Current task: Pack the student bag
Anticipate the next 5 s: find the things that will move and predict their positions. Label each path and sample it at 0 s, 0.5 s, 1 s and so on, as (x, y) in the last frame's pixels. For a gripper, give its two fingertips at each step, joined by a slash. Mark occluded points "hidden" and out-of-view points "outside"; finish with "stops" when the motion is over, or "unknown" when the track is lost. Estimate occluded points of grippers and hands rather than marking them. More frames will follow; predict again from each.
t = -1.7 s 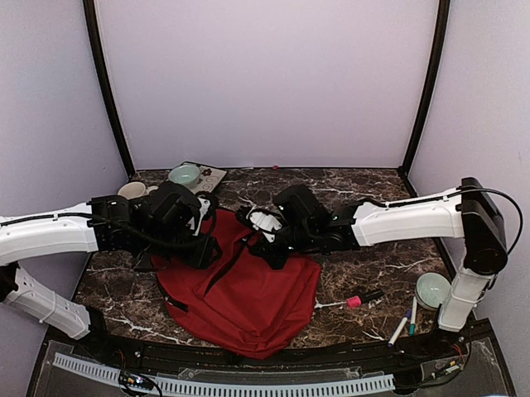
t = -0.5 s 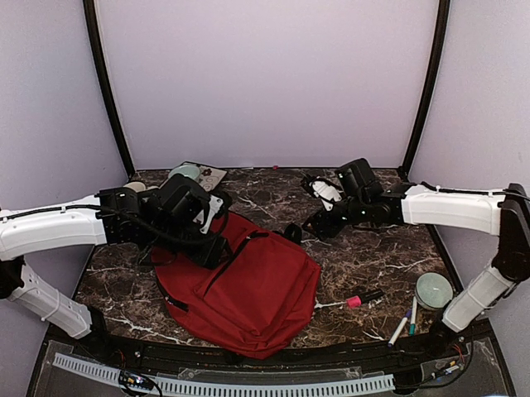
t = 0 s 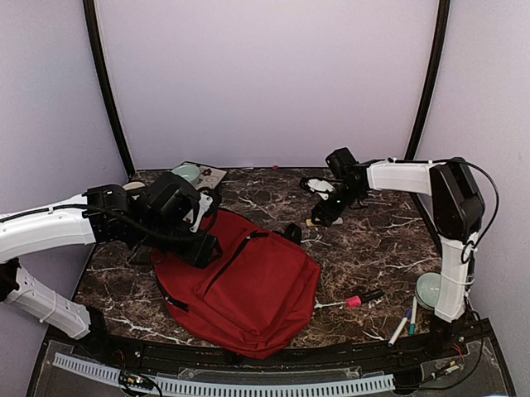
pale yellow highlighter: (324, 222) (323, 223) (319, 220) (313, 213) (306, 206) (290, 209) (272, 219) (262, 223) (260, 222) (255, 224) (246, 231)
robot's left gripper: (203, 244)/(221, 254) (194, 243)/(213, 252) (203, 238)/(222, 248) (200, 231)/(219, 240) (211, 207)/(232, 211) (218, 181)/(235, 173) (244, 190)/(257, 180) (248, 198)/(257, 191) (239, 209)/(248, 203) (241, 213)/(247, 209) (234, 219)/(238, 216)
robot's right gripper: (314, 222)/(325, 208) (318, 227)/(325, 219) (317, 230)/(325, 225) (317, 232)/(322, 230) (310, 213)/(315, 211) (287, 220)/(291, 216) (271, 225)/(274, 219) (261, 230)/(264, 223) (259, 227)/(262, 221) (255, 231)/(259, 224) (247, 232)/(261, 211)

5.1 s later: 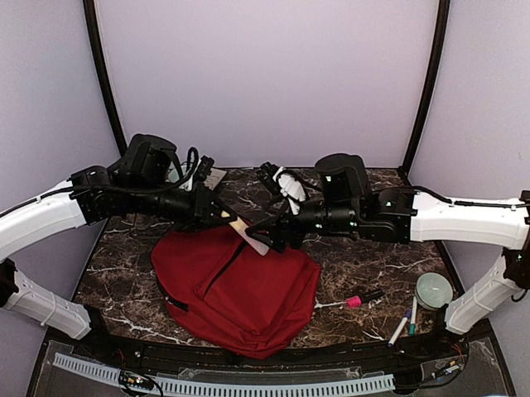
pale yellow highlighter: (244, 232) (204, 236) (203, 243) (201, 247) (200, 251) (205, 254) (208, 252) (214, 255) (222, 259) (226, 263) (230, 270)
robot's left gripper: (231, 220)/(235, 218) (192, 225)/(197, 224) (192, 232)/(198, 231) (192, 241)/(198, 240) (189, 239)/(194, 239) (195, 242)/(200, 242) (197, 239)/(203, 238) (207, 250)/(212, 249) (219, 257)/(224, 256) (215, 263)/(228, 261) (205, 245)/(223, 243)
robot's right gripper: (247, 233)/(262, 210) (257, 273)/(259, 242) (242, 285)/(238, 259) (232, 281)/(226, 257) (234, 281)/(232, 274) (235, 278)/(235, 278) (242, 278)/(242, 278) (239, 270)/(239, 270) (237, 266)/(237, 265) stops

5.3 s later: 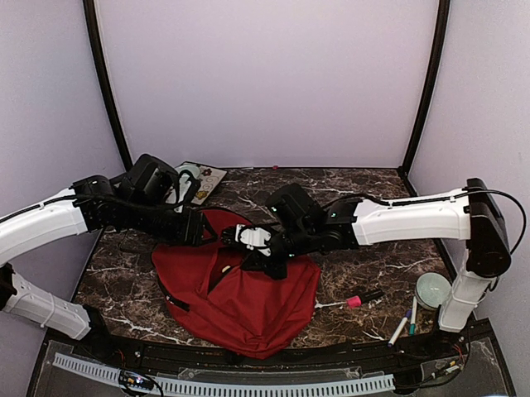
black highlighter with pink cap: (365, 299) (365, 299) (365, 299) (365, 299) (365, 299) (365, 300) (347, 258) (326, 208) (295, 200) (272, 208) (268, 208)
robot's left gripper: (199, 239)/(217, 238) (198, 239)/(216, 238) (193, 236)/(210, 235) (195, 239)/(213, 238) (193, 242)/(211, 241) (182, 244)/(198, 241) (186, 242)/(203, 239) (221, 203)/(237, 199) (246, 191)/(261, 187) (253, 199)/(267, 195) (259, 200)/(262, 200)
robot's right gripper: (242, 268)/(242, 267) (245, 274)/(249, 256) (290, 232)/(317, 218) (354, 258)/(385, 261) (360, 284)/(389, 291) (362, 294)/(376, 299) (353, 268)/(361, 271) (323, 198)/(330, 199) (286, 198)/(292, 192) (264, 208)/(270, 200) (259, 212)/(264, 204)

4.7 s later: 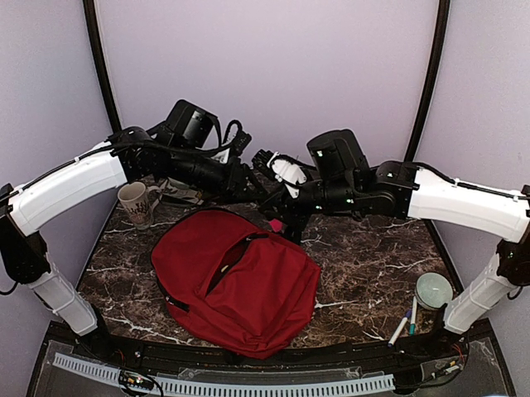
black highlighter with pink cap: (267, 209) (268, 207) (279, 196) (251, 205) (221, 231) (210, 245) (207, 247) (212, 259) (224, 269) (234, 277) hidden
robot's left gripper: (257, 199)/(266, 197) (259, 199)/(262, 198) (271, 195)/(274, 193) (235, 197)/(238, 195) (207, 222)/(210, 220) (201, 237)/(204, 236) (198, 238)/(201, 237) (204, 251)/(207, 250) (215, 264)/(218, 262) (229, 280)/(232, 278) (234, 278)/(242, 273)
robot's right gripper: (260, 210)/(265, 202) (255, 213)/(267, 198) (259, 202)/(290, 178) (283, 157)/(318, 145) (311, 171)/(347, 165) (321, 174)/(357, 174) (318, 177)/(354, 179) (322, 173)/(357, 178) (323, 195)/(357, 198) (323, 194)/(356, 198) (327, 195)/(361, 198)

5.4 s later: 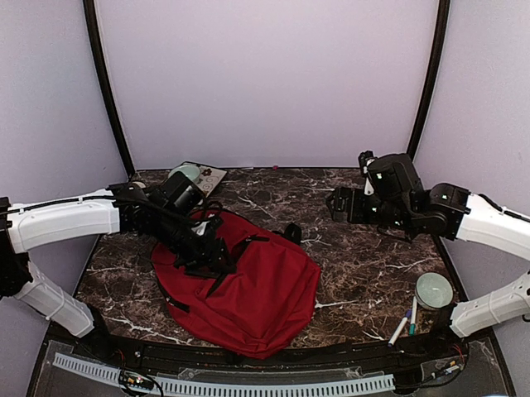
white marker with purple cap: (399, 328) (399, 328) (399, 328) (399, 328) (399, 328) (399, 328) hidden hidden (296, 218) (274, 222) (264, 228)
robot's left gripper: (219, 276)/(235, 271) (203, 257)/(222, 255) (190, 250)/(212, 248) (177, 243)/(212, 239) (181, 242)/(214, 237) (185, 240)/(219, 237) (187, 235)/(220, 236) (197, 224)/(228, 227) (222, 202)/(245, 200) (254, 203)/(267, 197) (249, 208)/(258, 204)
robot's right gripper: (328, 200)/(362, 204) (332, 211)/(368, 215) (349, 252)/(384, 259) (367, 277)/(398, 285) (379, 304)/(404, 311) (377, 325)/(405, 329) (373, 331)/(393, 337) (356, 302)/(358, 303) (306, 244)/(308, 244) (277, 249)/(279, 247) (271, 256)/(273, 254)

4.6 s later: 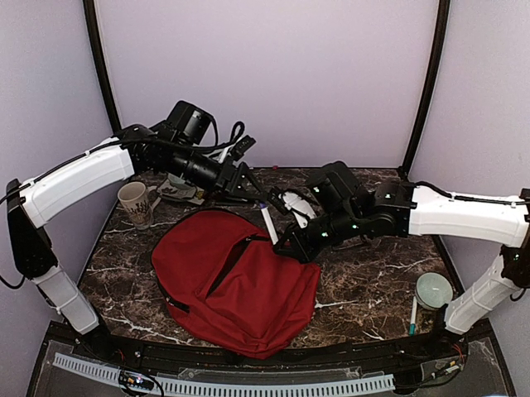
white marker with purple cap: (269, 223) (263, 229) (257, 234) (254, 235) (254, 236) (255, 238) (253, 235) (240, 234) (226, 237) (218, 243) (219, 249)
robot's left gripper: (255, 204)/(266, 198) (248, 209)/(256, 205) (244, 208)/(251, 205) (242, 207)/(250, 204) (240, 213)/(246, 211) (244, 224)/(245, 223) (243, 222)/(245, 221) (227, 218)/(229, 217) (213, 221)/(216, 221) (209, 234)/(212, 233) (217, 251)/(220, 250)
robot's right gripper: (275, 251)/(277, 249) (270, 257)/(272, 255) (265, 264)/(266, 262) (265, 264)/(266, 262) (266, 263)/(267, 261) (268, 265)/(270, 263) (261, 268)/(274, 254) (272, 251)/(303, 234) (296, 243)/(330, 233) (301, 247)/(335, 238) (322, 237)/(357, 237)

